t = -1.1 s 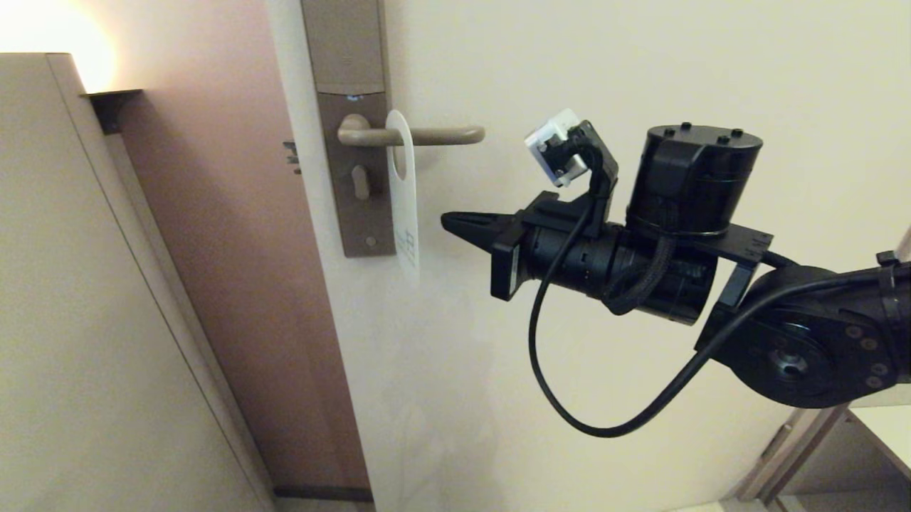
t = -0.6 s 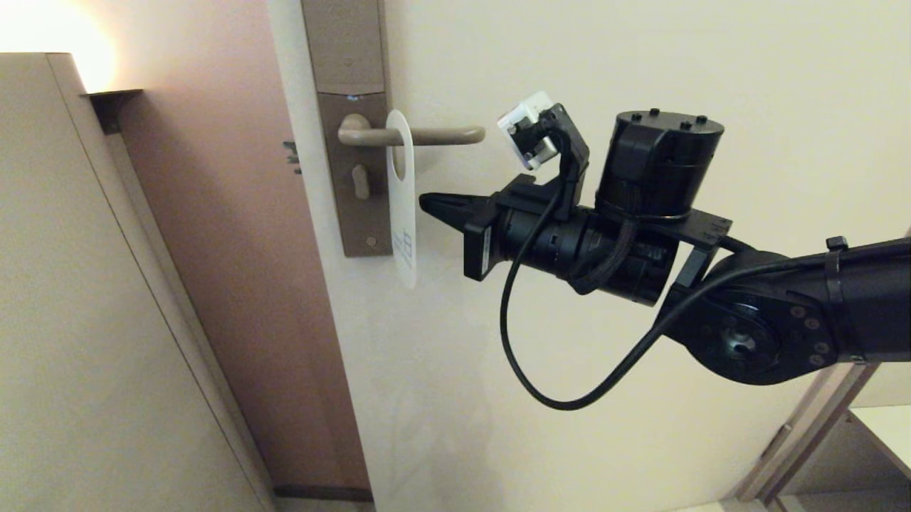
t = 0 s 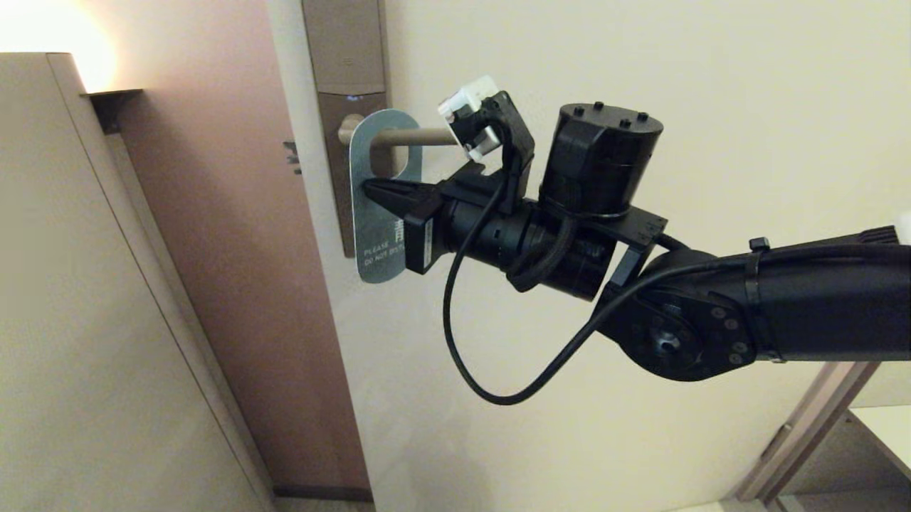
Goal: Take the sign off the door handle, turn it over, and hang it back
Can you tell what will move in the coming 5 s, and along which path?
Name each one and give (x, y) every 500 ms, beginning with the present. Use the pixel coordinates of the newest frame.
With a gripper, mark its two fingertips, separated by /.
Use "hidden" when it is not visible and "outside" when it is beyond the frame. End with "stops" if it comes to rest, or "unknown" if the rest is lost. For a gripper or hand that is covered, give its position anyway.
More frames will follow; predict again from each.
blue do-not-disturb sign: (387, 198) (369, 199) (359, 201) (357, 197) stops
robot's right gripper: (365, 181)/(367, 180) (352, 182)/(354, 180) (362, 178)/(363, 177) (333, 193)/(334, 192) (326, 189)/(327, 188) (339, 192)/(340, 191) (352, 199)/(354, 199) (358, 194)/(360, 194) (382, 190)/(384, 190) (427, 189)/(429, 188) (517, 192)/(519, 192)

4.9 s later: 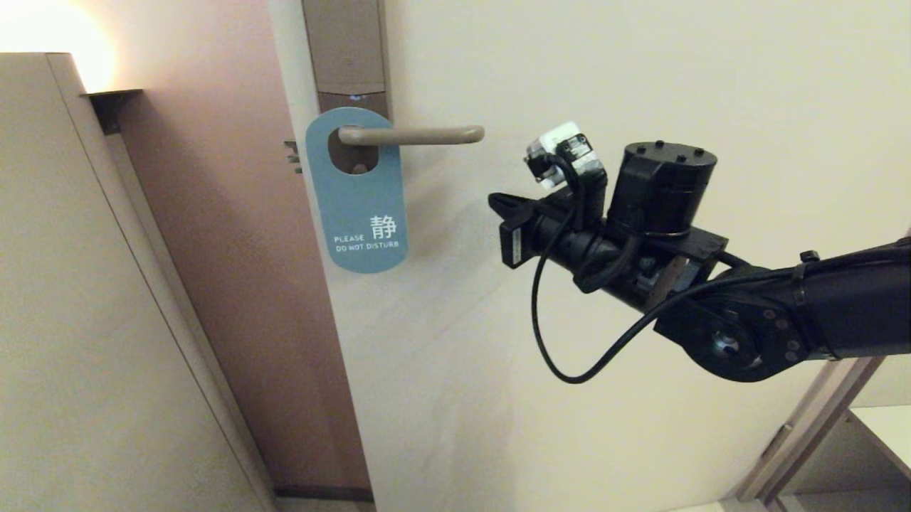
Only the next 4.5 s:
robot's right gripper: (492, 194)/(493, 193) (593, 183)/(595, 182) (694, 191)/(696, 190) (798, 239)/(800, 238) (875, 342)/(878, 341) outside outside outside outside outside

